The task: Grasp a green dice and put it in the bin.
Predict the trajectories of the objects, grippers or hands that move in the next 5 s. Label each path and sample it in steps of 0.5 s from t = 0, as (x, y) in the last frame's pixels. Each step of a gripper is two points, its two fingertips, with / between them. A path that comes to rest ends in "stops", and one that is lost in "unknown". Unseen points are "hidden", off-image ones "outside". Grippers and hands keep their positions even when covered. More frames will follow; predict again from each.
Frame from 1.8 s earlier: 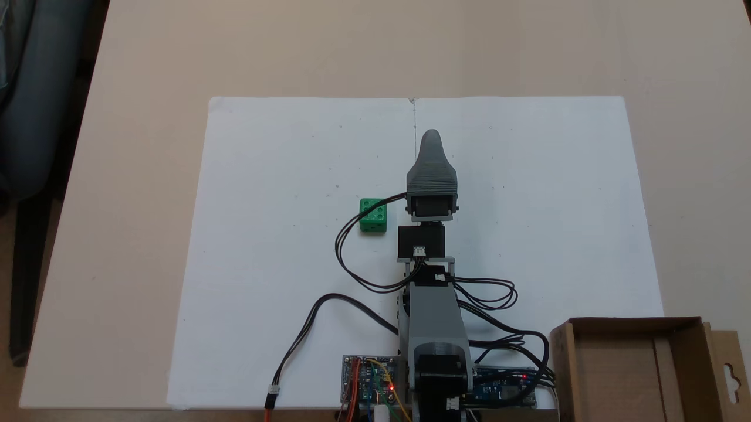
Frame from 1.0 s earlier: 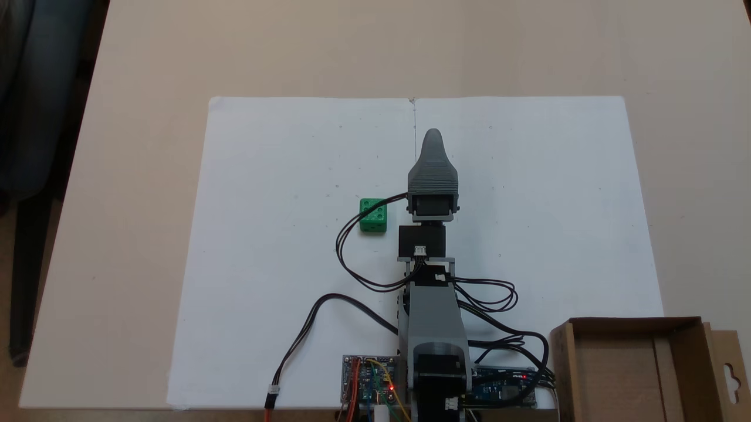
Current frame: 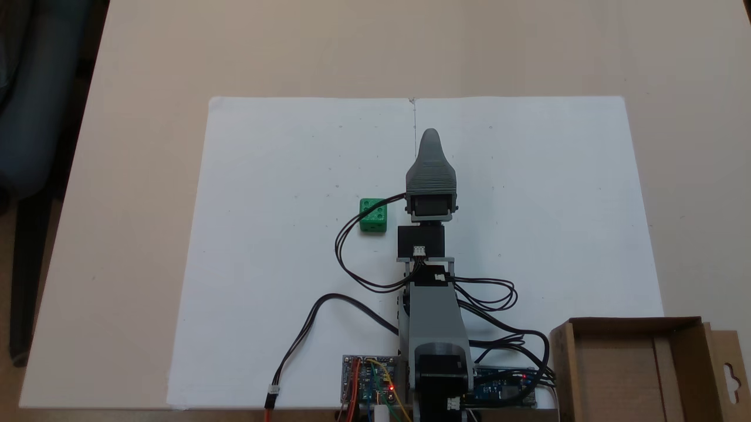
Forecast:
gripper: (434, 146)/(433, 143) (435, 90)/(434, 112) (447, 68)/(444, 107) (431, 148)/(428, 192) (404, 161)/(401, 205) (388, 147)/(383, 190) (381, 150)/(376, 192) (374, 145)/(368, 186) (372, 152)/(368, 193) (371, 158)/(366, 197) (374, 171)/(369, 208)

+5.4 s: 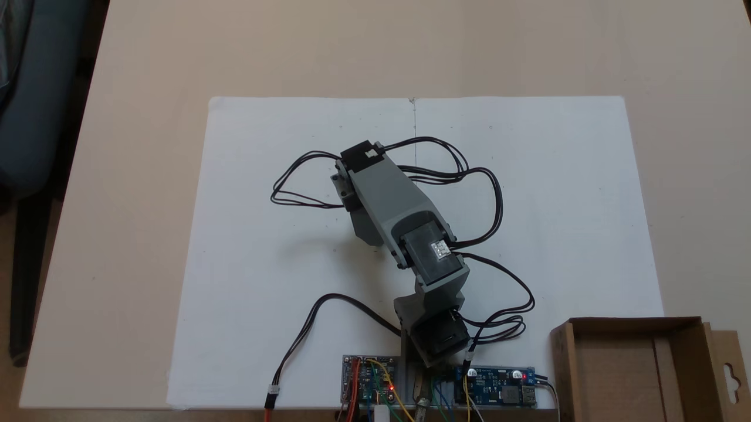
gripper: (375, 178)/(371, 213) (374, 180)/(370, 213) (370, 191)/(368, 210) (373, 168)/(370, 187) (406, 112)/(399, 132) (604, 136)/(587, 154) (715, 330)/(685, 334) (707, 361)/(678, 362) (715, 366)/(673, 367) (744, 266)/(687, 278) outside/(526, 45)

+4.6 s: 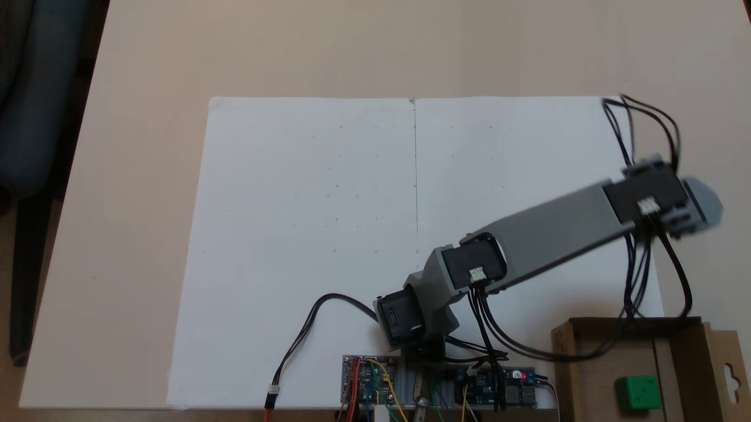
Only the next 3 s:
gripper: (738, 192)/(683, 214) outside/(488, 31) outside/(450, 35) (453, 35)/(445, 70) (436, 105)/(431, 133) (435, 135)/(430, 155) (439, 141)/(434, 144)

